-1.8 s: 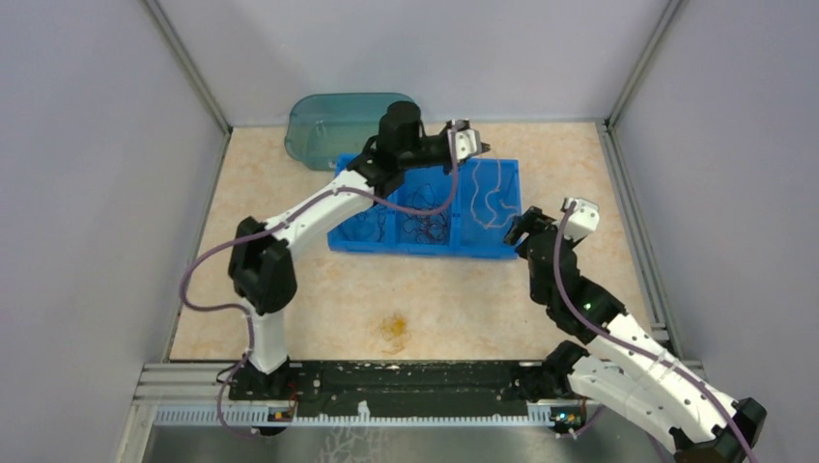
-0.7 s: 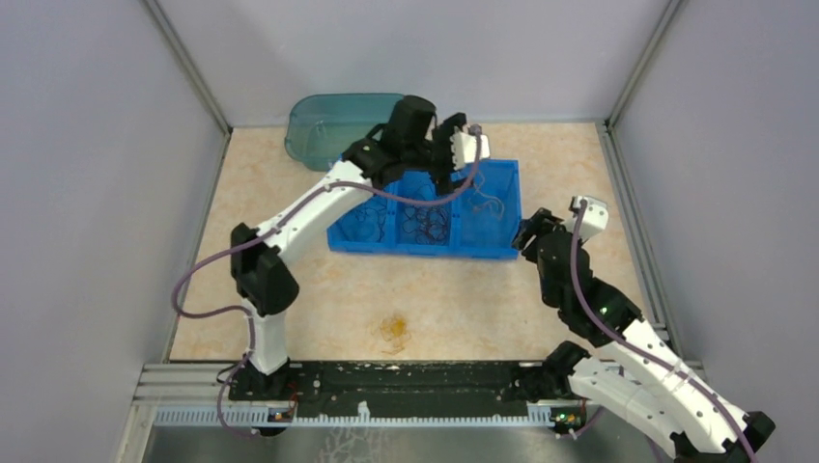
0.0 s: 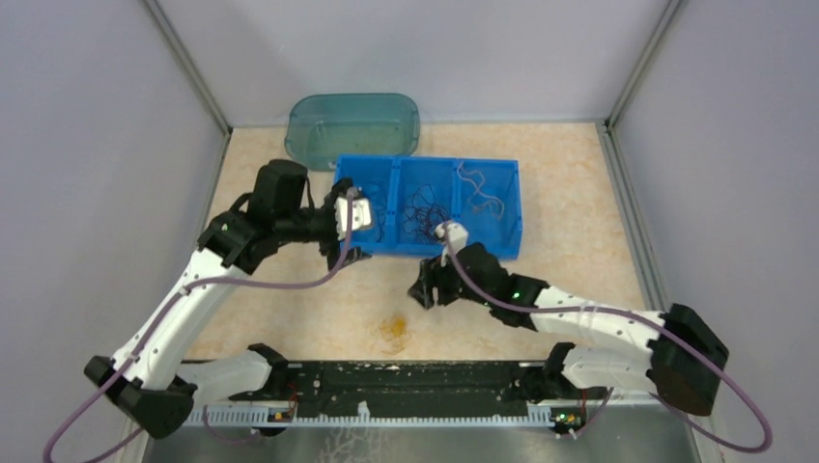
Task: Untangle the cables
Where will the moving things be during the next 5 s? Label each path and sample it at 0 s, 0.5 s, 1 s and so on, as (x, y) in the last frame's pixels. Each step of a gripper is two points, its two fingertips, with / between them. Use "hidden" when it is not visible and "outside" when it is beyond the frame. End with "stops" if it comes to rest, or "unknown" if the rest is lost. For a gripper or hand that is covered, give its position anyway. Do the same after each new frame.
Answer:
tangled yellow cable bundle: (394, 331) (394, 331) (394, 331) hidden hidden (382, 314) (371, 307) (370, 305) (370, 304) (371, 298) (383, 266)
robot's left gripper: (365, 212)/(371, 255) (357, 245)/(358, 287) (353, 263)/(351, 306) (352, 281)/(346, 322) (353, 283)/(348, 324) (360, 283)/(356, 322) (360, 281)/(359, 308) (360, 282)/(358, 305) (359, 279)/(359, 294) (362, 284)/(362, 284) (366, 264)/(366, 264)
robot's right gripper: (409, 290)/(428, 281) (379, 332)/(389, 320) (378, 323)/(389, 311) (379, 338)/(393, 321) (382, 325)/(388, 318) (374, 305)/(375, 304) (369, 300)/(369, 300) (368, 299)/(369, 298) (368, 297)/(368, 297) (368, 296)/(368, 295) (371, 294)/(391, 274)

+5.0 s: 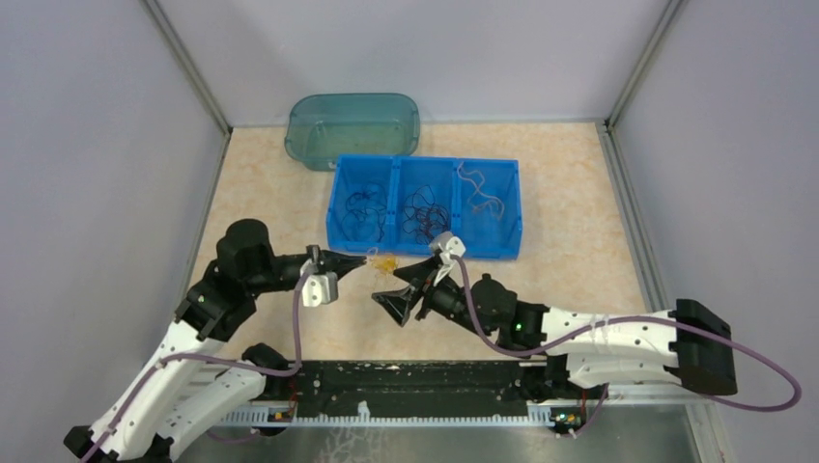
tangled yellow cable bundle: (384, 263) (391, 267) (385, 275) (379, 282) (381, 268) (384, 254) (397, 224) (380, 247) (389, 265) (382, 257) (379, 290)
robot's left gripper: (367, 262)/(367, 262) (372, 268)/(372, 268) (368, 280)/(368, 280) (369, 283)/(369, 283) (371, 281)/(371, 281) (377, 253)/(377, 253) (370, 204)/(370, 204) (368, 217)/(368, 217) (375, 242)/(375, 242) (374, 245)/(374, 245) (372, 234)/(372, 234)
robot's right gripper: (373, 292)/(393, 270) (372, 272)/(392, 248) (372, 271)/(387, 251) (374, 269)/(387, 252) (363, 254)/(378, 239) (353, 262)/(368, 249) (377, 286)/(387, 278) (398, 283)/(420, 260) (378, 267)/(399, 232) (352, 258)/(359, 245) (342, 279)/(346, 273)

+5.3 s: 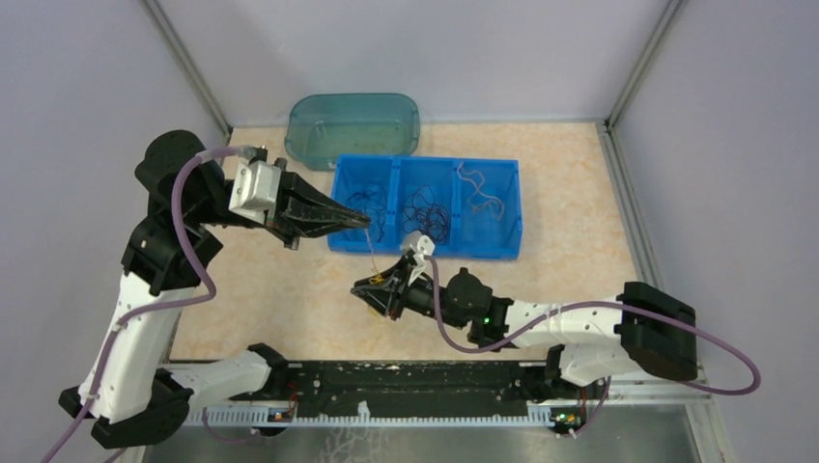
tangled yellow cable bundle: (377, 272) (381, 248) (378, 234) (357, 286) (369, 268) (369, 297) (374, 276) (378, 269) (374, 276) (367, 280) (365, 280)
robot's left gripper: (369, 222)/(369, 222) (362, 199)/(362, 199) (355, 193)/(355, 193) (361, 210)/(361, 210) (365, 229)/(365, 229) (363, 234)/(363, 234) (364, 203)/(361, 262) (368, 233)/(362, 289) (382, 236)/(377, 273) (384, 242)/(381, 261) (381, 248)/(379, 265)
robot's right gripper: (352, 288)/(354, 283) (366, 309)/(369, 306) (377, 314)/(395, 295) (384, 286)/(403, 260) (370, 278)/(380, 256) (354, 268)/(359, 258) (356, 264)/(357, 263) (375, 244)/(376, 243) (361, 261)/(361, 261) (354, 266)/(354, 265) (354, 266)/(354, 265)

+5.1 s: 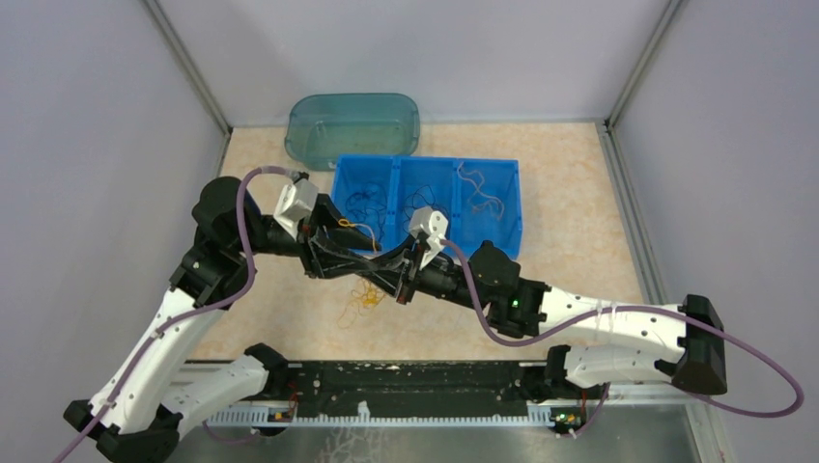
tangled yellow cable bundle: (365, 280) (367, 280) (362, 293) (350, 288) (356, 273) (362, 266) (365, 251) (357, 243) (347, 256) (352, 262) (362, 261)
robot's left gripper: (381, 249)/(378, 266) (380, 257)/(380, 257) (378, 257)/(378, 257) (375, 241)/(375, 241) (371, 225)/(371, 225) (366, 221)/(366, 221) (360, 211)/(360, 211) (352, 204)/(352, 204) (361, 220)/(361, 220) stops
robot's right gripper: (353, 266)/(354, 265) (348, 276)/(356, 257) (340, 283)/(341, 271) (342, 294)/(341, 288) (349, 309)/(350, 300) (359, 319)/(360, 308) (376, 319)/(378, 316) (381, 305)/(394, 291) (389, 270)/(404, 244) (378, 281)/(390, 258) (381, 275)/(391, 253)

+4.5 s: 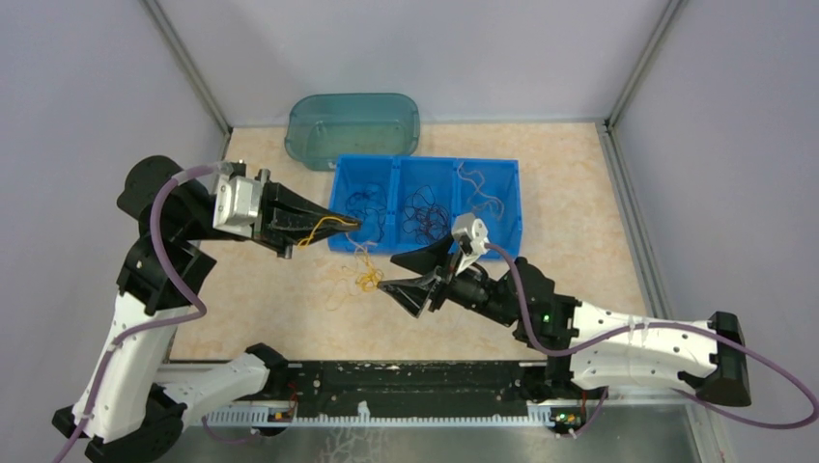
tangled yellow cable bundle: (352, 262) (362, 260) (359, 253) (358, 244) (359, 234) (359, 223) (357, 213) (353, 213) (356, 227) stops
robot's left gripper: (360, 224)/(360, 224) (361, 225)/(361, 225) (362, 224)/(362, 224) (363, 227)/(363, 227) (372, 219)/(372, 219) (366, 197)/(366, 197) (351, 169)/(351, 169) (333, 156)/(333, 156) (348, 187)/(348, 187) (349, 192)/(349, 192) (350, 197)/(350, 197)
robot's right gripper: (378, 281)/(390, 258) (379, 275)/(388, 255) (365, 280)/(375, 260) (371, 257)/(382, 244) (364, 239)/(380, 225) (376, 237)/(380, 234) (391, 259)/(394, 256) (401, 273)/(420, 260) (374, 240)/(389, 220) (363, 258)/(374, 241) (384, 242)/(402, 224)

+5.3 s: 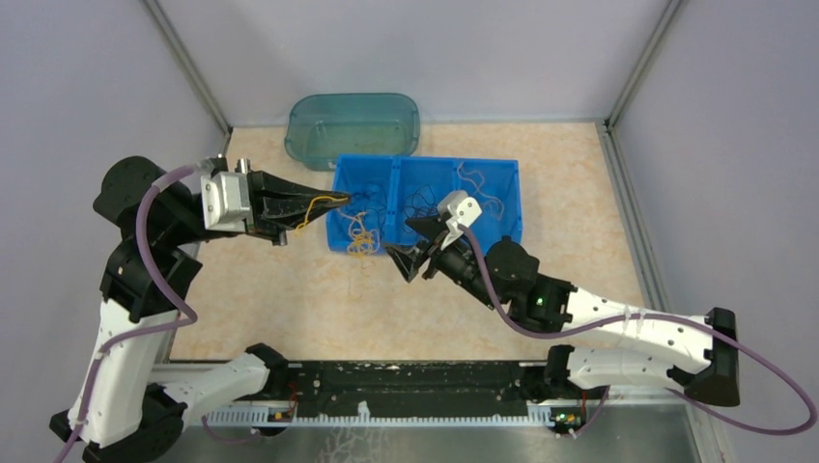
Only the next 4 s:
tangled yellow cable bundle: (353, 231) (362, 247) (361, 259) (369, 254) (378, 241) (387, 221) (345, 193) (354, 251) (353, 268)
robot's left gripper: (351, 197)/(351, 197) (352, 203)/(352, 203) (352, 213)/(352, 213) (353, 224)/(353, 224) (347, 198)/(347, 198) (325, 150)/(325, 150) (313, 148)/(313, 148) (333, 205)/(333, 205) (335, 221)/(335, 221)
robot's right gripper: (383, 241)/(405, 220) (385, 245)/(404, 215) (361, 242)/(380, 211) (357, 225)/(359, 222) (425, 215)/(426, 214) (430, 223)/(430, 222) (431, 232)/(438, 227) (387, 245)/(395, 228) (349, 282)/(352, 265)

